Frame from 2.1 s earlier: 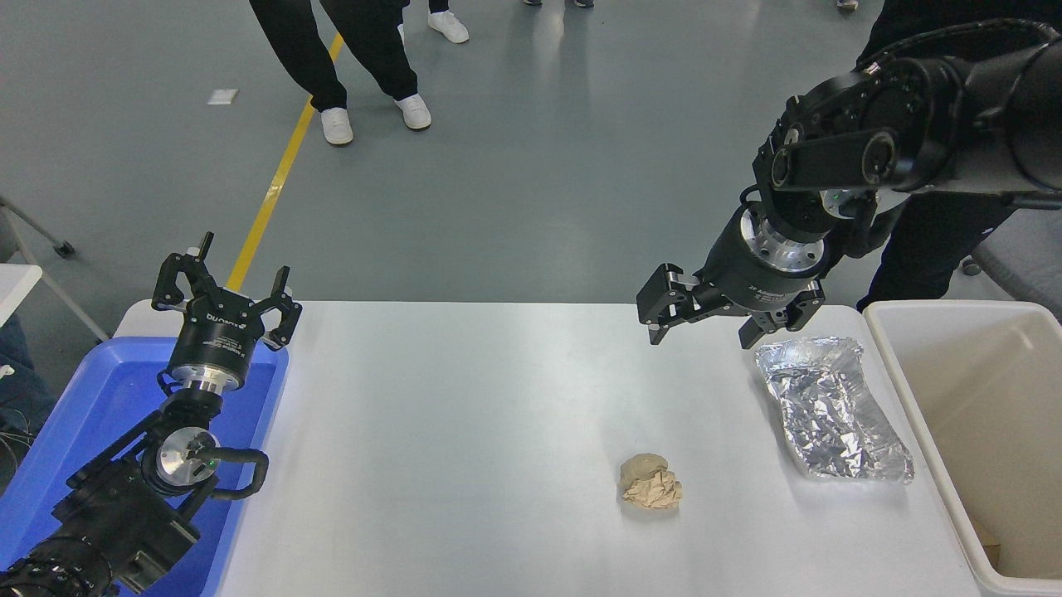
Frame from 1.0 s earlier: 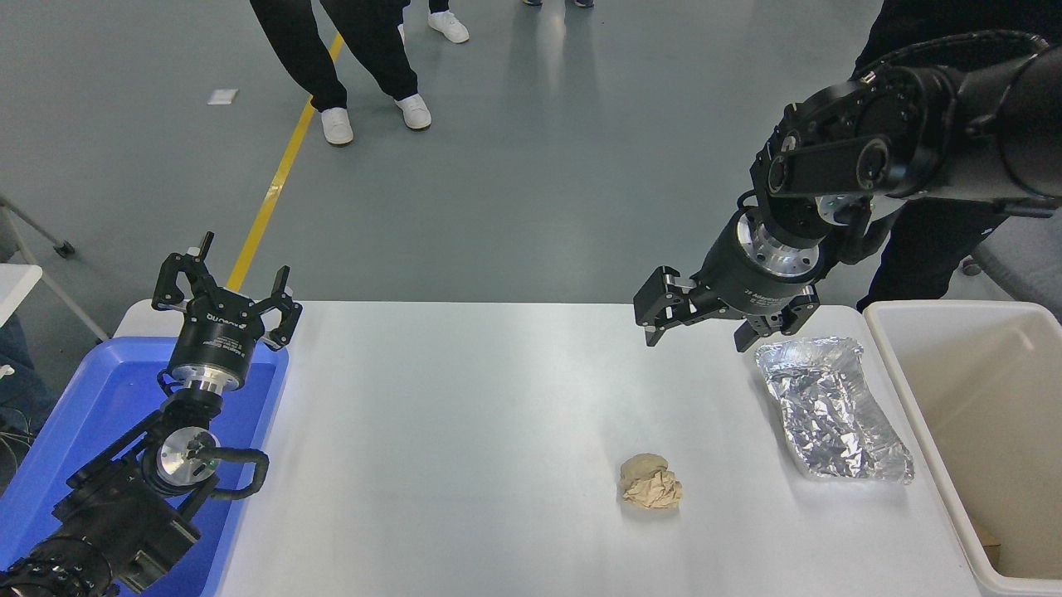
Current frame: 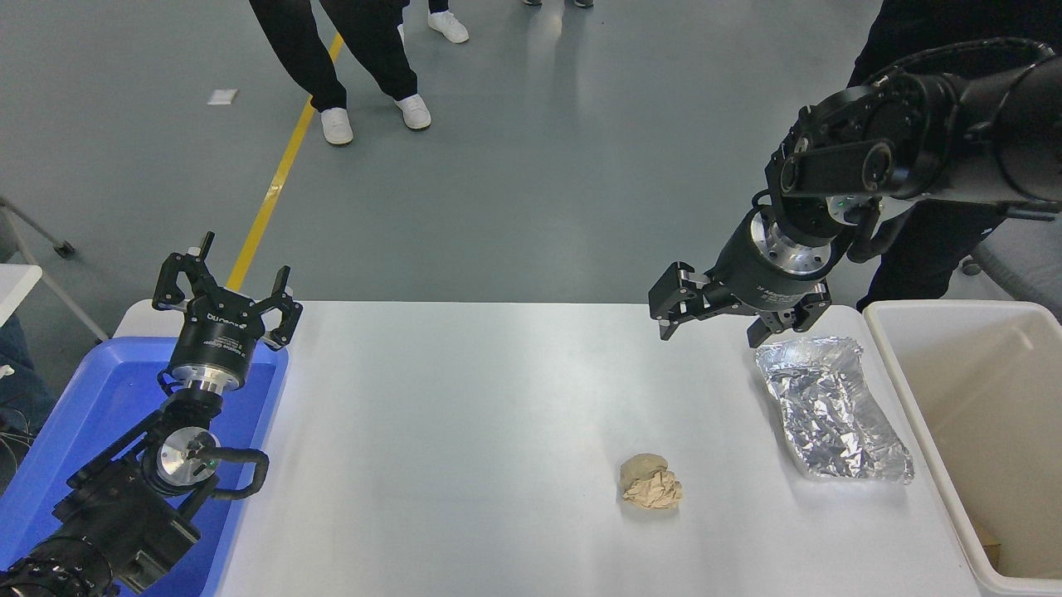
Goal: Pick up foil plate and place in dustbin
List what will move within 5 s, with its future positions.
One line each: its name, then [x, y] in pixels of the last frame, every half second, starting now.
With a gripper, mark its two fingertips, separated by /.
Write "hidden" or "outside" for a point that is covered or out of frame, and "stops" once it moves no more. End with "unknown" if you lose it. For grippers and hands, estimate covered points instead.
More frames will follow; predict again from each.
foil plate: [831, 408] [831, 408] [831, 408] [831, 408] [831, 408] [831, 408] [826, 408] [820, 403] [820, 380] [833, 310] [829, 206]
robot's right gripper: [671, 330]/[752, 338] [680, 326]/[761, 335] [761, 322]/[837, 320] [819, 350]/[892, 340] [831, 382]/[899, 377] [858, 404]/[910, 403] [875, 413]/[891, 413] [864, 418]/[864, 418] [866, 395]/[866, 395] [889, 322]/[889, 322] [887, 217]/[887, 217]

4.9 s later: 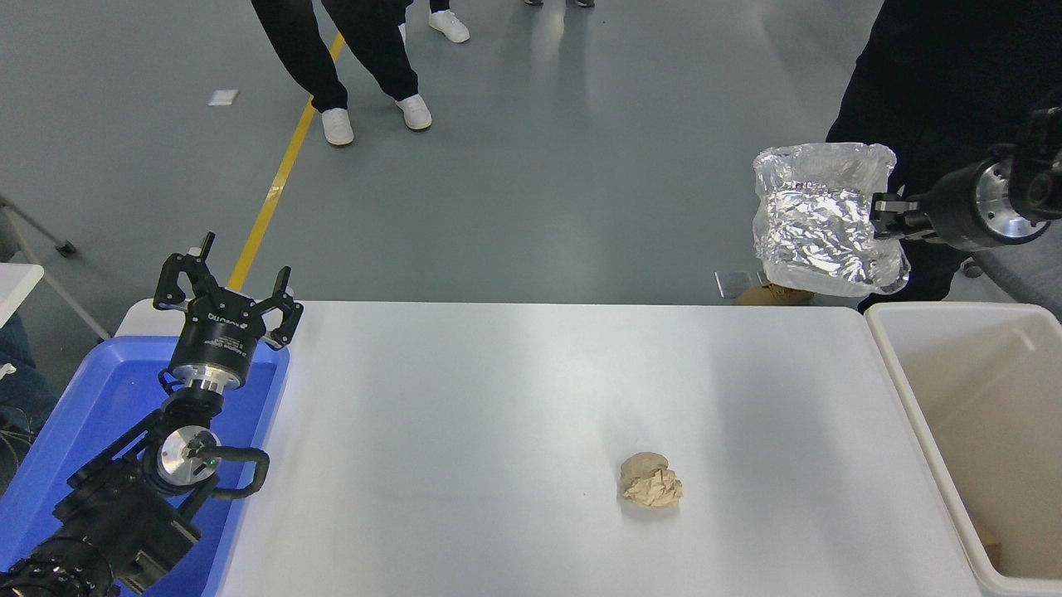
foil plate: [828, 219] [832, 176] [840, 165] [920, 185] [1009, 284] [1022, 350] [1025, 400] [1002, 444] hidden hidden hidden
robot's right gripper: [886, 234]/[886, 234] [894, 176]/[894, 176] [902, 177]/[902, 177] [986, 210]/[986, 210] outside outside outside outside [1051, 338]/outside [901, 212]/[970, 241] [785, 192]/[857, 214]

